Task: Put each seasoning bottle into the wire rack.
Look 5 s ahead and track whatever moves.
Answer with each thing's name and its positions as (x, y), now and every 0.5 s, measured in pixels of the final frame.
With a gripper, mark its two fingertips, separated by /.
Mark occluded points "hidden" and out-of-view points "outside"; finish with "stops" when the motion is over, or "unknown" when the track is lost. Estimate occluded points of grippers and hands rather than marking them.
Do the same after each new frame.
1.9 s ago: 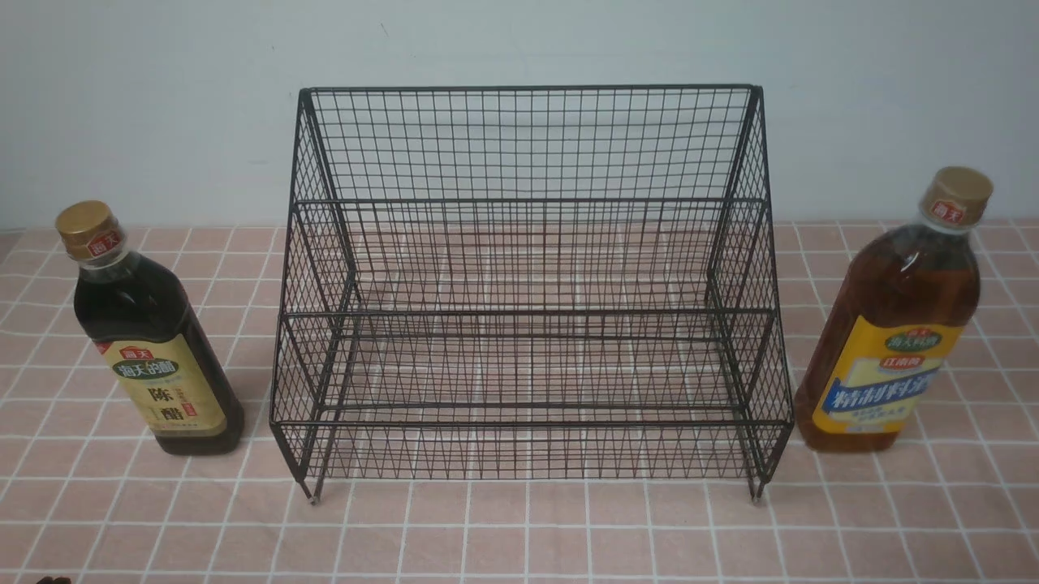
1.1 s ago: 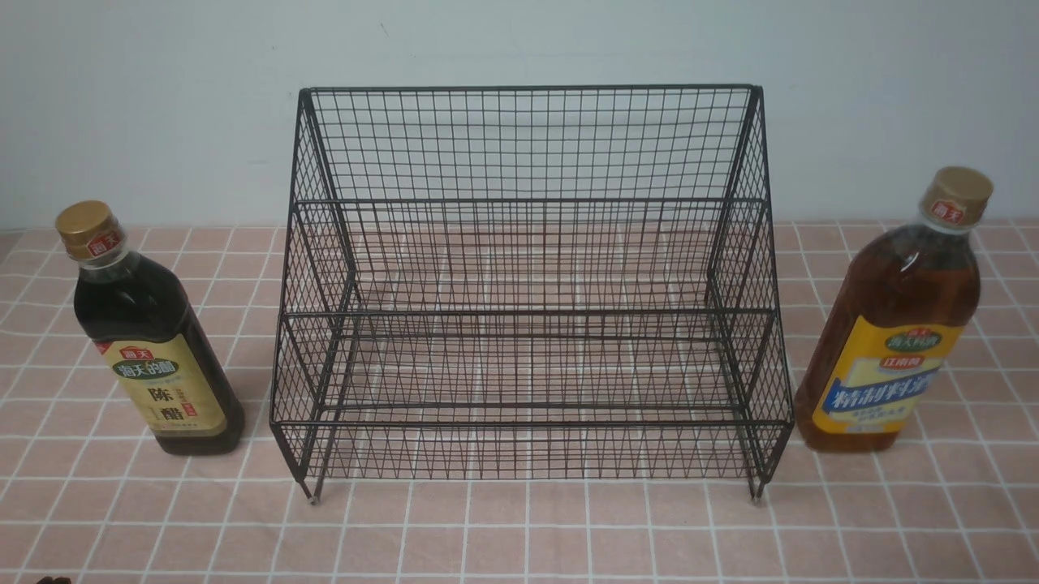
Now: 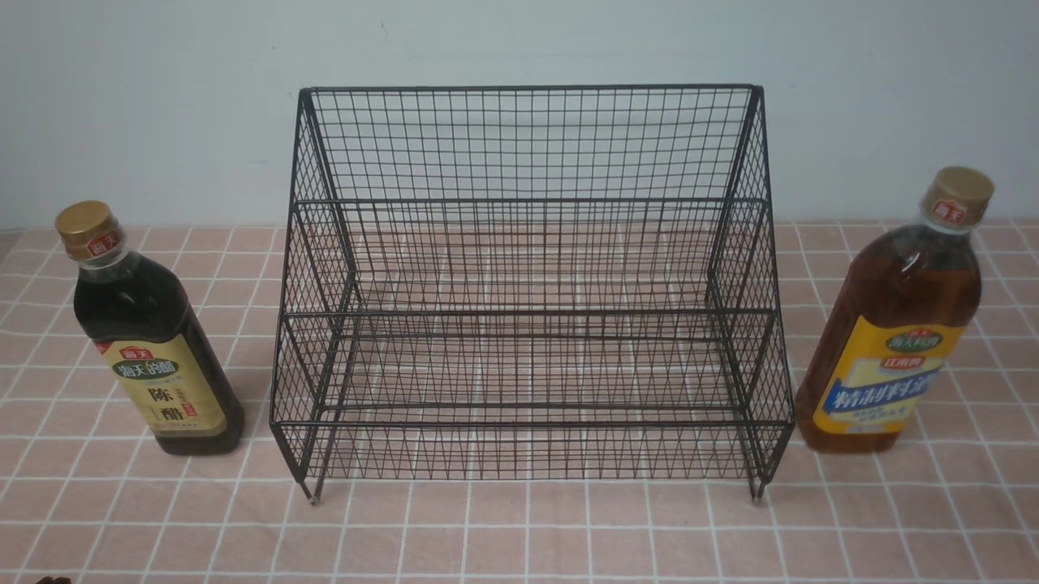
amber cooking wine bottle: (894, 323) (894, 323) (894, 323) (899, 325) (903, 327) (964, 287) (904, 169) (787, 91) (731, 128) (718, 182) (685, 244)
right gripper: outside outside outside outside outside (958, 198)/(958, 130) outside outside (716, 8)/(722, 0) (690, 64)/(695, 13) (652, 141)/(653, 91)

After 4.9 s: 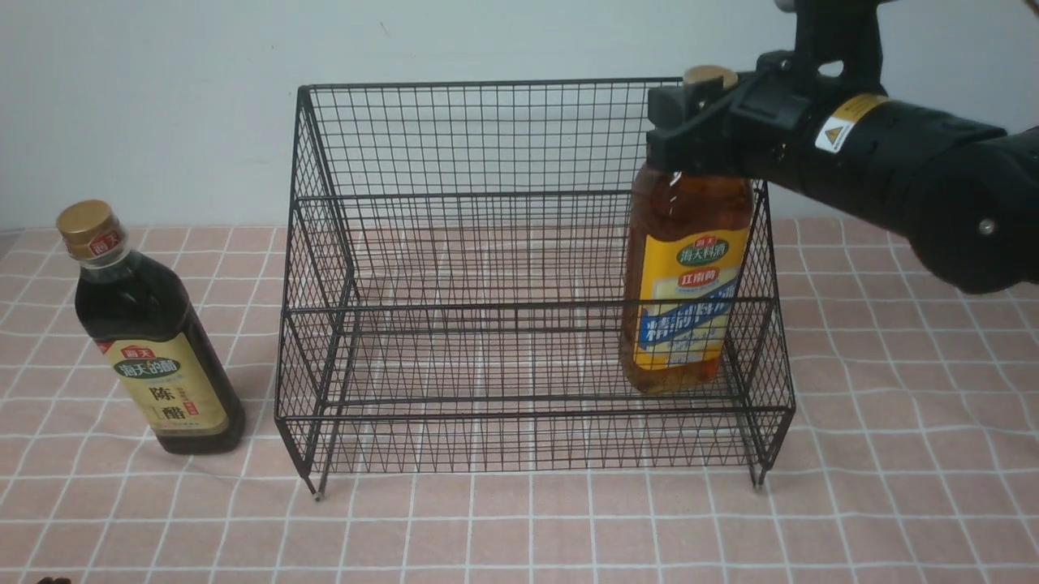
left gripper: (45, 579)/(63, 579) (45, 579)/(63, 579) (45, 579)/(63, 579) (45, 579)/(63, 579) (45, 579)/(63, 579) (45, 579)/(63, 579) (45, 579)/(63, 579) (45, 579)/(63, 579) (43, 572)/(61, 573) (36, 508)/(59, 520) (51, 330)/(85, 384)
right gripper: (649, 148)/(653, 101) (664, 114)/(653, 54) outside outside outside outside outside outside outside outside outside

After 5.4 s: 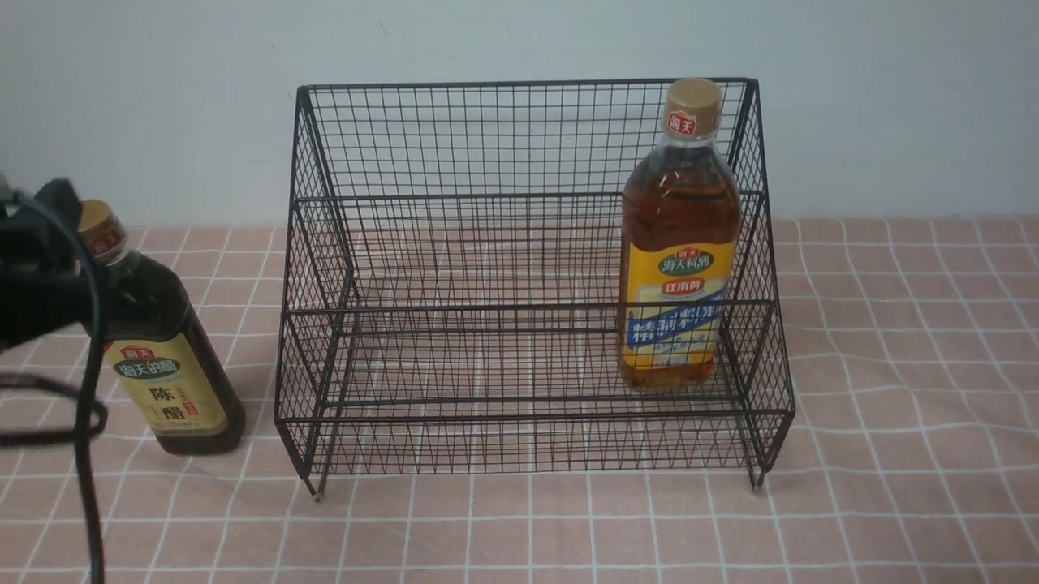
dark vinegar bottle: (153, 339) (153, 339) (143, 343) (99, 245) (200, 60) (283, 40) (321, 80) (351, 125) (382, 170) (372, 178) (390, 191)
left gripper: (63, 188)/(106, 276) (119, 191)/(156, 251) (127, 209)/(178, 260) (75, 98)/(140, 157) outside outside outside outside (373, 13)/(429, 36) (380, 24)/(432, 55) (385, 5)/(433, 45)

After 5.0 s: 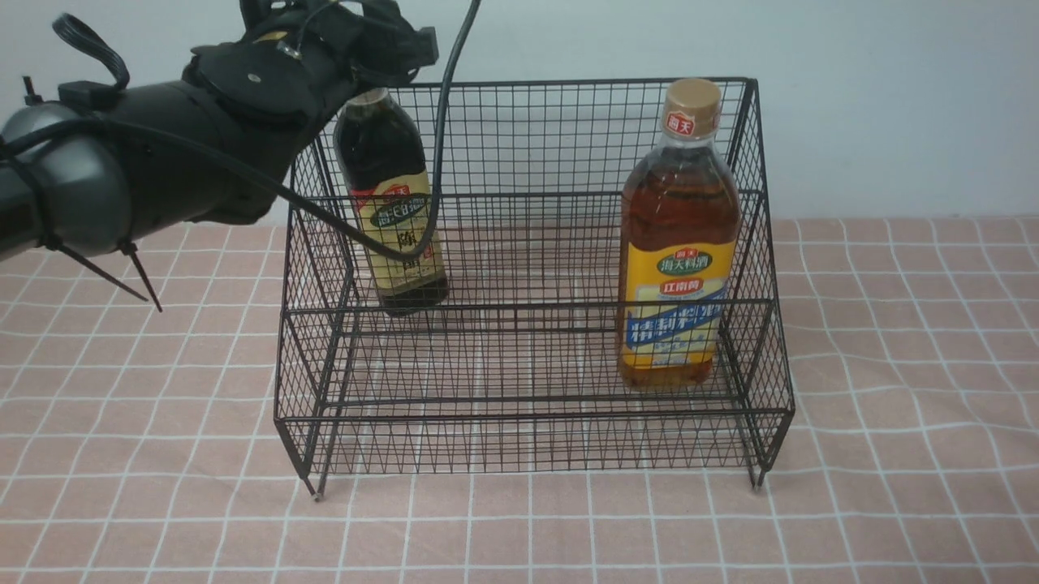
left gripper: (385, 5)/(433, 45) (367, 0)/(419, 5) outside outside outside outside outside (670, 55)/(606, 269) (549, 80)/(522, 216) (399, 104)/(420, 143) (476, 193)/(471, 211)

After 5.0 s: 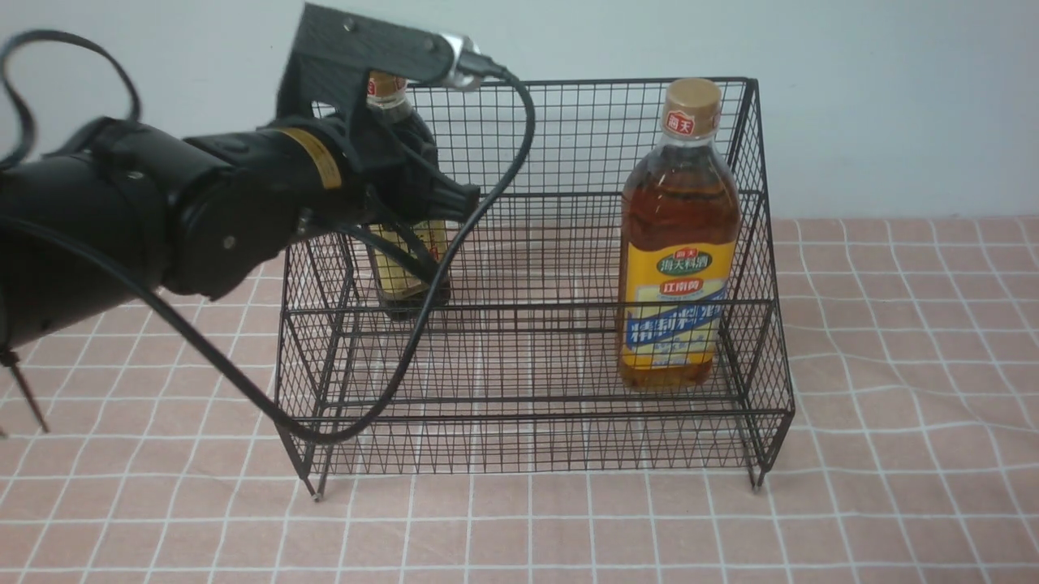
left gripper: (476, 193)/(471, 211) (451, 194)/(446, 213) (430, 193)/(424, 213) (419, 203)/(413, 222) (273, 112)/(272, 142) (127, 16)/(132, 58) outside outside (29, 558)/(49, 560) (31, 567)/(50, 568) (32, 576)/(50, 576)

